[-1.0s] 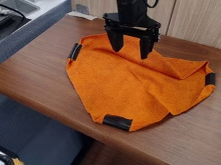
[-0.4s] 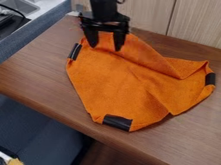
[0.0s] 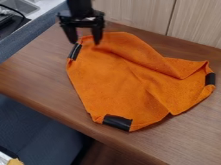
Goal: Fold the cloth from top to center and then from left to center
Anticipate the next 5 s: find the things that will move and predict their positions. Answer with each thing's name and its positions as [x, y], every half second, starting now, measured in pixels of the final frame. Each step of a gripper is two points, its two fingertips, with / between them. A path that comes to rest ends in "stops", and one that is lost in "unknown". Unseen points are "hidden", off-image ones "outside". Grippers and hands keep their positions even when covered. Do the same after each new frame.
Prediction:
orange cloth with black tape: [133, 80] [133, 80] [132, 80] [130, 80] [135, 82] [140, 84] [141, 85] stops
black robot gripper: [74, 43]/[97, 45] [62, 55]/[82, 55] [67, 60]/[75, 61] [72, 58]/[78, 58] [101, 56]/[106, 58] [129, 55]/[135, 57] [136, 68]/[143, 70] [137, 84]/[147, 86] [136, 75]/[159, 84] [134, 62]/[158, 71] [131, 49]/[157, 58]

